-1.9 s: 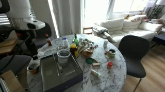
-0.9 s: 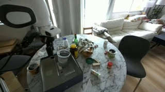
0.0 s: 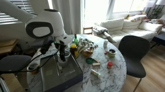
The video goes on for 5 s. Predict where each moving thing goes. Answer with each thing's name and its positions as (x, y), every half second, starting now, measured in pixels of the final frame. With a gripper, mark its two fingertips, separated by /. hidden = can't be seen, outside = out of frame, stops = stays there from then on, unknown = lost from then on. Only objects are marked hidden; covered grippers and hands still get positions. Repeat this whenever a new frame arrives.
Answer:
large clear plastic tub: (63, 58) (63, 58) (64, 59) (64, 58) (59, 51) (58, 47) (57, 43) (56, 41) (53, 40) (51, 47) (52, 49)
small clear cup with grey rim: (64, 56) (64, 56) (64, 57) (64, 57) (59, 51) (59, 47) (58, 44) (57, 42) (54, 41) (52, 48) (52, 49)
gripper: (64, 61)/(64, 55) (66, 60)/(65, 57) (66, 58)/(66, 58) (66, 54)/(66, 54) (60, 45)/(60, 45) (55, 38)/(54, 38) (57, 35)/(57, 35) (57, 35)/(57, 35) (53, 32)/(53, 32) (53, 41)/(52, 41) (54, 42)/(53, 42)

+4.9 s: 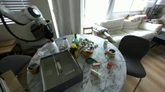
large clear plastic tub: (52, 49) (52, 49) (55, 47) (56, 46) (58, 45) (59, 44) (59, 44) (60, 43) (59, 41) (58, 41) (58, 43)
small clear cup with grey rim: (52, 49) (53, 49) (55, 48) (57, 46) (58, 45) (59, 45) (59, 44) (60, 43) (59, 42) (58, 42) (57, 43)
gripper: (53, 42)/(53, 42) (53, 42)/(53, 42) (55, 40)/(55, 41) (57, 38)/(57, 39) (58, 38)/(57, 38) (57, 38)/(56, 38) (56, 38)/(56, 38) (57, 36)/(56, 36) (56, 35)/(56, 35) (55, 35)/(55, 36) (55, 37)/(55, 37)

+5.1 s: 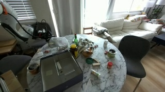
large clear plastic tub: (58, 43) (58, 44) (57, 46) (56, 49) (55, 50) (56, 50) stops
small clear cup with grey rim: (56, 43) (57, 45) (56, 47) (55, 48) (54, 50) (55, 50) stops
gripper: (55, 37)/(55, 37) (55, 38)/(55, 39) (56, 42)/(56, 42) (55, 44)/(54, 45) (55, 36)/(52, 42) (53, 34)/(51, 41) (53, 34)/(50, 41) (53, 39)/(49, 44) (54, 42)/(51, 46) (53, 43)/(51, 46) (53, 45)/(52, 47)

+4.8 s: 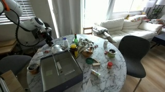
small clear cup with grey rim: (56, 49) (56, 49) (56, 49) (56, 49) (56, 47) (56, 45) (56, 44) (56, 43) stops
gripper: (53, 44)/(51, 46) (54, 45)/(53, 47) (54, 45)/(54, 46) (55, 46)/(55, 46) (55, 44)/(55, 44) (54, 41)/(54, 41) (54, 41)/(54, 41) (54, 41)/(54, 41) (55, 40)/(55, 40) (54, 40)/(54, 40) (53, 42)/(53, 41)

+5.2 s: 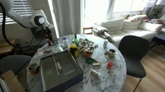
gripper: (53, 43)/(53, 41) (52, 40)/(52, 37) (51, 40)/(52, 37) (51, 40)/(52, 37) (52, 43)/(56, 39) (52, 48)/(58, 44) (53, 50)/(61, 48) (54, 53)/(62, 51) (55, 55)/(63, 53) (58, 54)/(63, 52) (58, 52)/(59, 52)

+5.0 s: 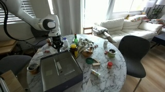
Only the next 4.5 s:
gripper: (58, 52)/(59, 52) (56, 53)/(60, 52) (56, 55)/(63, 52) (58, 57)/(64, 54) (59, 57)/(65, 53) (59, 58)/(66, 54) (55, 54)/(63, 52) (54, 52)/(61, 49) (54, 51)/(62, 49) (59, 47)/(65, 45)

